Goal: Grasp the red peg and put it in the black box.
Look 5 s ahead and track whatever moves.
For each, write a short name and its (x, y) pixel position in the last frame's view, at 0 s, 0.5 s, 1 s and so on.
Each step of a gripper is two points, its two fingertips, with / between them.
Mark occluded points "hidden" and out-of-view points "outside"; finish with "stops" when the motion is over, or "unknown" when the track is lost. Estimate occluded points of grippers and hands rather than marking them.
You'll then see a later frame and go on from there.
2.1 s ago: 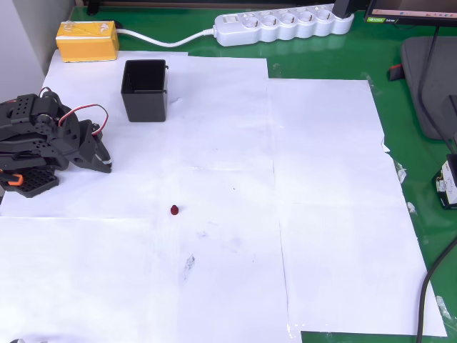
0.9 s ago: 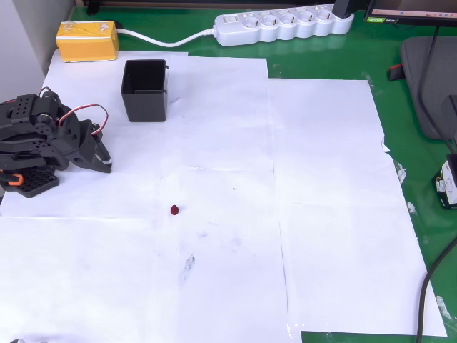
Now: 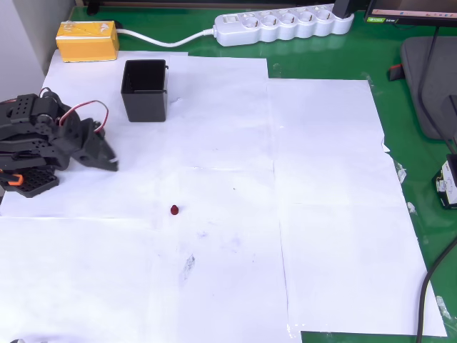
black robot gripper: (117, 170)/(117, 164) (151, 169)/(150, 164) (156, 171)/(155, 166) (158, 171)/(157, 166) (162, 171)/(161, 166) (170, 172)/(169, 167) (176, 175)/(175, 169) (179, 179)/(179, 162) (174, 182)/(175, 159) (169, 184)/(169, 179) (166, 192)/(166, 186)

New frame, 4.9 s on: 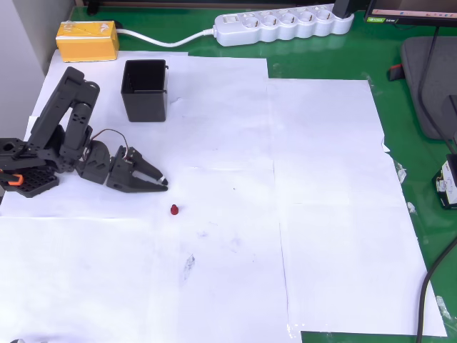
black robot gripper: (167, 189)/(167, 184) (162, 202)/(163, 197) (162, 204)/(168, 186) (163, 206)/(172, 176) (166, 209)/(176, 175) (167, 212)/(178, 178) (169, 214)/(180, 181) (172, 216)/(183, 184) (175, 219)/(186, 186) (175, 218)/(186, 189) (175, 218)/(185, 191)

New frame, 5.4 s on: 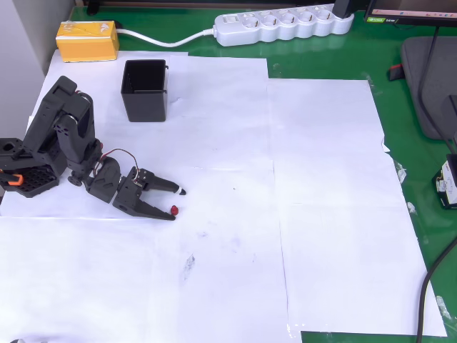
red peg: (174, 210) (174, 210) (174, 209) (176, 207) (197, 204) (178, 165) (159, 104) (141, 69) (143, 76) hidden (148, 92)
black robot gripper: (175, 218)/(185, 193) (175, 217)/(182, 199) (176, 217)/(180, 206) (177, 214)/(180, 205) (197, 212)/(201, 202) (175, 173)/(180, 162) (155, 112)/(160, 101) (136, 76)/(141, 67) (140, 82)/(146, 68) (145, 77)/(155, 49) (139, 91)/(140, 83)

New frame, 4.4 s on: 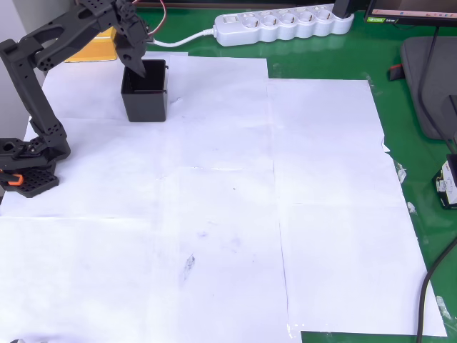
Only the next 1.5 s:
black robot gripper: (145, 76)/(157, 44) (146, 79)/(147, 71) (111, 139)/(112, 131) (112, 158)/(112, 152)

